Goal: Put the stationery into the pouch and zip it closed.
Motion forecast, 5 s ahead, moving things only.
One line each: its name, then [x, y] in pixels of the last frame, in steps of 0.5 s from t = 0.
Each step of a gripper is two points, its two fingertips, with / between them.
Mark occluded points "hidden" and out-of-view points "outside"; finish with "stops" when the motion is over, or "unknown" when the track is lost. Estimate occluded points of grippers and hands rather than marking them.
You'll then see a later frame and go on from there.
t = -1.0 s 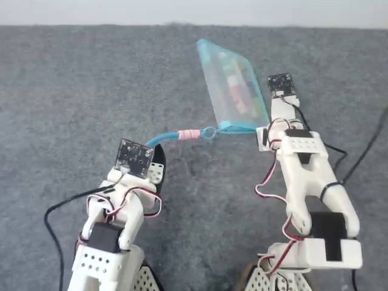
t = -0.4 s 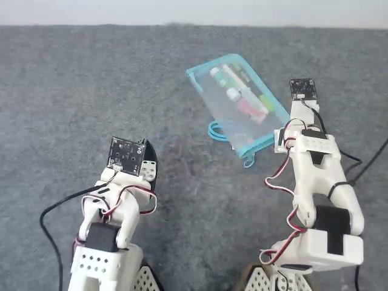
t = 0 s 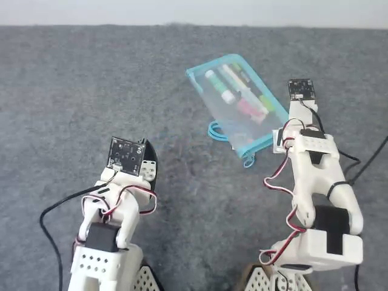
left gripper: [144, 139]/[146, 139] [145, 132]/[148, 133] [144, 124]/[147, 125] [144, 124]/[147, 125] [144, 123]/[146, 123] [137, 112]/[140, 112] [107, 104]/[112, 104] [64, 144]/[70, 143] [105, 142]/[109, 141] [146, 139]/[149, 139] [137, 150]/[140, 150]
right gripper: [289, 123]/[293, 123] [290, 121]/[295, 121] [281, 116]/[286, 116] [279, 113]/[283, 113] [277, 110]/[285, 110] [278, 106]/[300, 105] [286, 94]/[293, 94] [314, 100]/[323, 100] [293, 132]/[300, 132] [271, 164]/[278, 164] [274, 174]/[280, 173]

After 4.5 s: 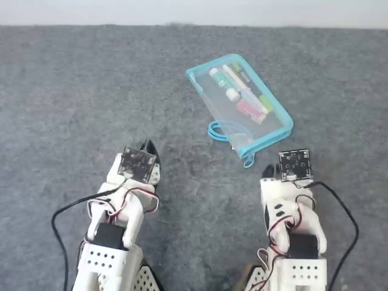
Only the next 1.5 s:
left gripper: [146, 139]/[149, 139] [137, 150]/[140, 150] [128, 161]/[131, 161] [119, 173]/[122, 172]
right gripper: [271, 164]/[278, 164] [274, 174]/[280, 173] [276, 183]/[282, 183] [279, 193]/[284, 193]

